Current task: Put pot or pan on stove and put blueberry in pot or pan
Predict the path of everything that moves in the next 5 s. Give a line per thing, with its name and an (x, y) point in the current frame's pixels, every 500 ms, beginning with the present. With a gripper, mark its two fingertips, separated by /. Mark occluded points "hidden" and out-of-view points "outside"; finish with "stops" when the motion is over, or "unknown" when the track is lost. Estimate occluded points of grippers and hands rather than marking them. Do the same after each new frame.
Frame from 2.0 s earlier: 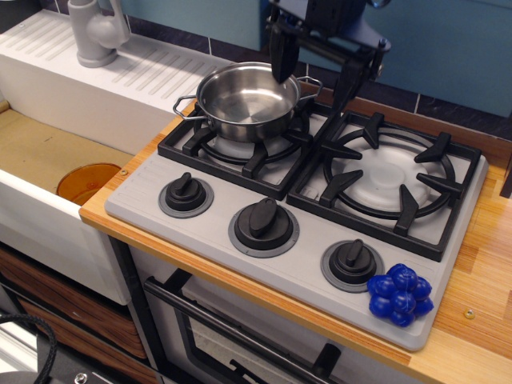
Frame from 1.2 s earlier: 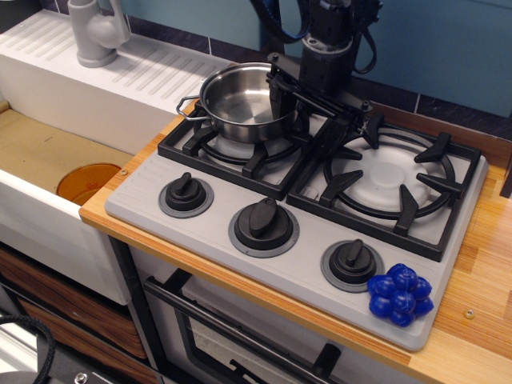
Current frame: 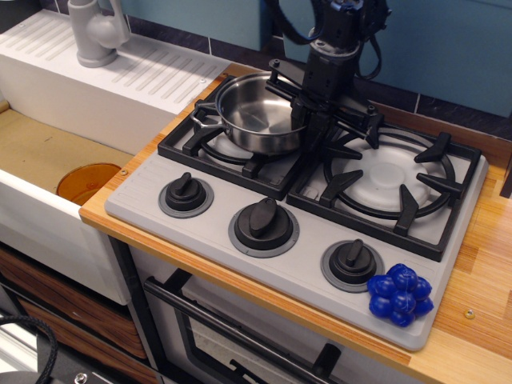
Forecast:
steel pot: (266, 114) (306, 92) (346, 81) (382, 131) (382, 165) stops
black gripper: (298, 136)/(309, 147) (342, 116)/(354, 130) (389, 108)/(402, 124) (421, 160)/(434, 176) (416, 190)/(432, 205) (387, 152)/(444, 181) (371, 128)/(437, 162) (363, 115)/(432, 151) (377, 133)/(454, 176) (337, 185)/(417, 225) (345, 248)/(426, 281)

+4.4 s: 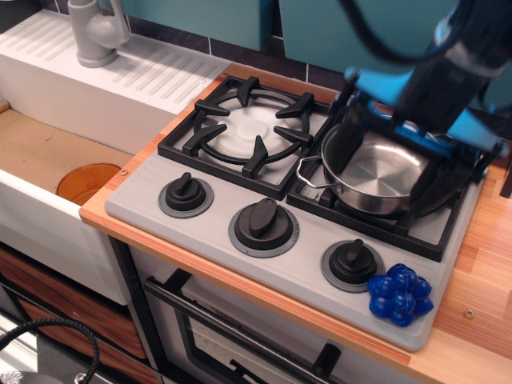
blue toy blueberry cluster: (400, 294) (400, 294) (400, 294) (400, 294) (405, 295) (408, 292) (410, 281) (414, 230) (394, 149) (386, 147) (393, 153)
black gripper: (335, 173)/(415, 214) (343, 235)/(425, 270) (367, 273)/(448, 305) (374, 296)/(454, 328) (368, 303)/(444, 336) (366, 307)/(437, 338) (365, 300)/(434, 330) (364, 250)/(441, 282) (349, 167)/(423, 197) (339, 163)/(405, 188) (316, 149)/(384, 176)

